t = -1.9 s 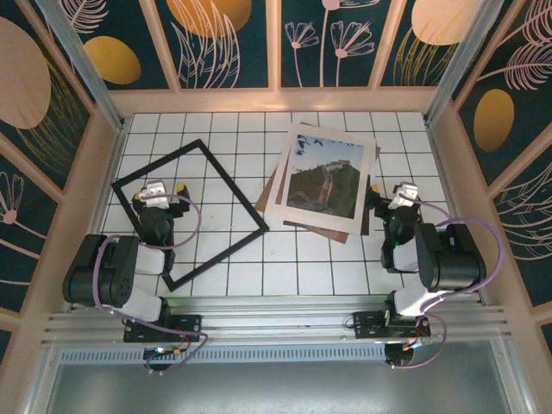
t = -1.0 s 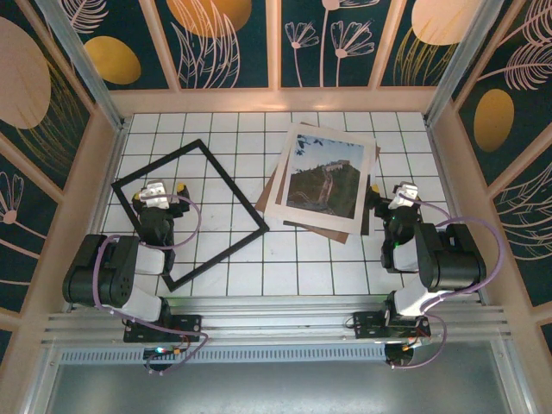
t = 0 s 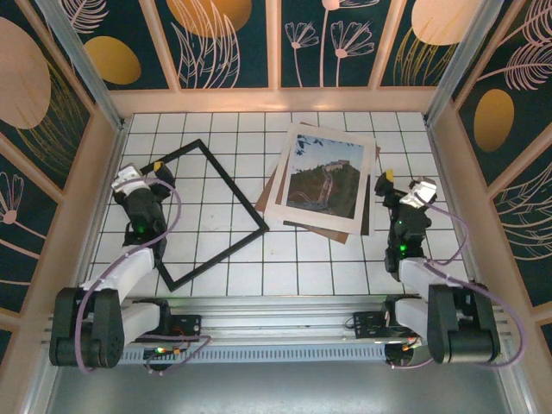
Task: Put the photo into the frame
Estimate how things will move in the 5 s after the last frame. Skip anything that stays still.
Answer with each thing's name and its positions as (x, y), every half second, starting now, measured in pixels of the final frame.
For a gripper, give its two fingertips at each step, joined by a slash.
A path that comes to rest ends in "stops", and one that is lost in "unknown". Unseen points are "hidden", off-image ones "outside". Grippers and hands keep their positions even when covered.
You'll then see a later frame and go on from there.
black picture frame: (188, 210) (188, 210) (188, 209) (187, 204) (186, 200) (196, 199) (210, 198) (216, 198) stops
robot's left gripper: (126, 181)/(155, 165) (191, 178)/(215, 166) (216, 175)/(238, 170) (218, 178)/(237, 175) (224, 177)/(234, 176) (232, 180)/(240, 179) (259, 190)/(267, 188) (250, 182)/(267, 179) (279, 167)/(297, 165) (283, 174)/(301, 173) (286, 176)/(304, 176)
robot's right gripper: (392, 171)/(422, 181) (319, 167)/(346, 169) (312, 178)/(339, 178) (311, 182)/(337, 182) (311, 182)/(337, 183) (312, 181)/(339, 182) (318, 178)/(345, 180) (349, 169)/(375, 177) (361, 167)/(380, 177) (358, 175)/(374, 185) (356, 175)/(371, 185)

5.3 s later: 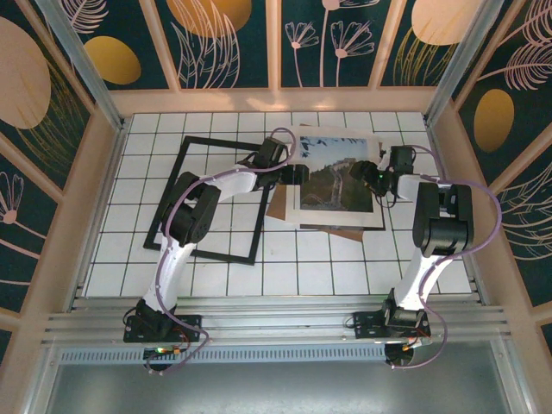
clear plastic sheet: (336, 178) (338, 178) (344, 179) (350, 179) (349, 179) (349, 179) (349, 178) (349, 177) (344, 169) (332, 152) (321, 135)
cream mat board: (334, 176) (335, 176) (341, 177) stops
landscape photo: (339, 179) (340, 179) (346, 180) (352, 180) stops
robot's left gripper: (288, 175)/(306, 175) (288, 175)/(306, 175) (298, 179)/(315, 180) (293, 174)/(313, 176) (290, 177)/(309, 180) (290, 177)/(309, 180) (290, 177)/(309, 180) (290, 177)/(310, 180) (281, 168)/(302, 170) (257, 137)/(274, 131) (190, 141)/(211, 128)
robot's right gripper: (352, 172)/(365, 183) (362, 172)/(374, 184) (373, 157)/(388, 169) (375, 159)/(389, 170) (370, 162)/(383, 171) (369, 162)/(381, 171) (367, 165)/(377, 172) (369, 168)/(373, 171) (376, 154)/(376, 154) (350, 121)/(350, 121) (341, 114)/(341, 114)

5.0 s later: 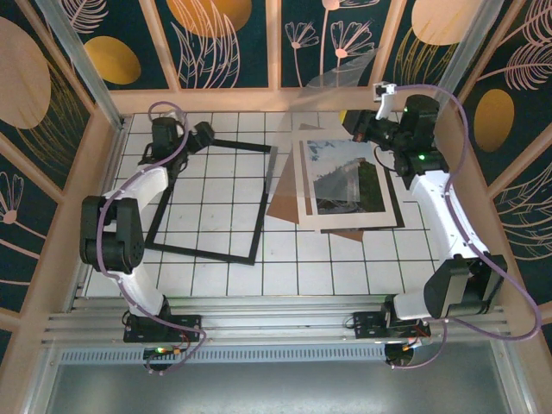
clear plastic sheet: (321, 135) (304, 134) (283, 123) (282, 124) (285, 128) (288, 128) (296, 136) (288, 132) (282, 131) (283, 135) (256, 138)
robot's left gripper: (188, 141)/(209, 129) (217, 153)/(231, 142) (233, 140)/(239, 129) (247, 133)/(249, 123) (248, 137)/(250, 125) (251, 134)/(248, 122) (249, 131)/(247, 121) (246, 127)/(247, 123) (244, 128)/(245, 127) (243, 131)/(246, 129) (234, 137)/(234, 136)
robot's right gripper: (341, 114)/(341, 114) (319, 111)/(319, 111) (300, 106)/(300, 106) (303, 110)/(303, 110) (302, 107)/(302, 107) (303, 108)/(303, 108) (326, 118)/(326, 118) (325, 118)/(325, 118) (323, 122)/(323, 122) (323, 124)/(323, 124) (331, 127)/(340, 131)

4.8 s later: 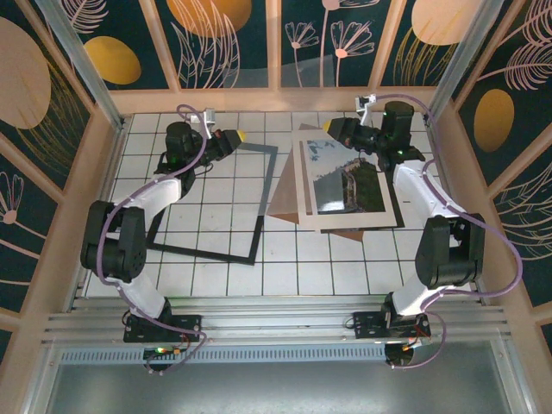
black picture frame: (216, 198) (216, 198) (216, 198) (216, 198) (226, 199) (241, 202) stops
clear plastic sheet: (283, 138) (209, 126) (175, 98) (191, 112) (207, 122) (225, 130) (265, 146) (252, 195) (247, 198) stops
cream mat board: (342, 179) (342, 179) (342, 179) (342, 179) (346, 177) (352, 174) stops
landscape photo: (352, 180) (352, 180) (352, 180) (352, 180) (356, 178) (362, 175) stops
brown backing board: (328, 180) (328, 180) (328, 180) (328, 180) (334, 180) (342, 179) stops
robot's left gripper: (243, 134)/(243, 134) (197, 109)/(198, 109) (165, 100)/(166, 100) (178, 106)/(179, 107) (193, 107)/(194, 107) (213, 116)/(213, 116) (253, 131)/(253, 130) (238, 178)/(239, 178) (227, 180)/(227, 180) stops
robot's right gripper: (324, 126)/(326, 127) (316, 143)/(332, 146) (260, 190)/(278, 189) (258, 190)/(273, 188) (269, 188)/(275, 187) (289, 188)/(295, 187) (336, 153)/(352, 157) (353, 157)/(370, 162) (329, 168)/(347, 170) stops

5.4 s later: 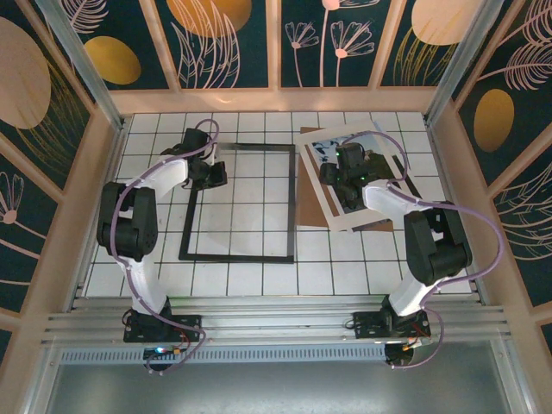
robot's left gripper: (224, 182)/(224, 182) (225, 181)/(226, 180) (226, 182)/(227, 181) (221, 182)/(222, 182) (223, 181)/(224, 181) (230, 174)/(231, 174) (234, 173)/(234, 173) (231, 171)/(232, 171) (226, 173)/(226, 173) (226, 176)/(226, 176) (225, 180)/(226, 180)

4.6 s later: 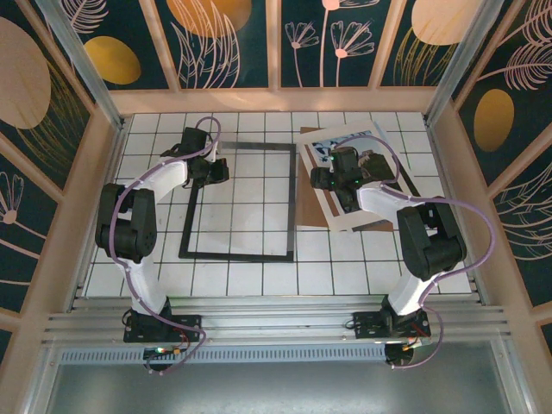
robot's left gripper: (226, 176)/(226, 176) (225, 180)/(226, 180) (225, 181)/(225, 181) (225, 185)/(225, 185) (225, 183)/(226, 183) (228, 181)/(228, 181) (229, 183)/(229, 183) (228, 185)/(229, 185) (226, 188)/(227, 188) stops
robot's right gripper: (317, 175)/(337, 175) (317, 175)/(337, 175) (317, 175)/(337, 175) (316, 175)/(337, 175) (315, 176)/(336, 176) (315, 178)/(335, 177) (312, 179)/(332, 178) (303, 191)/(318, 194) (299, 196)/(308, 198) (300, 198)/(306, 199) (298, 196)/(303, 198)

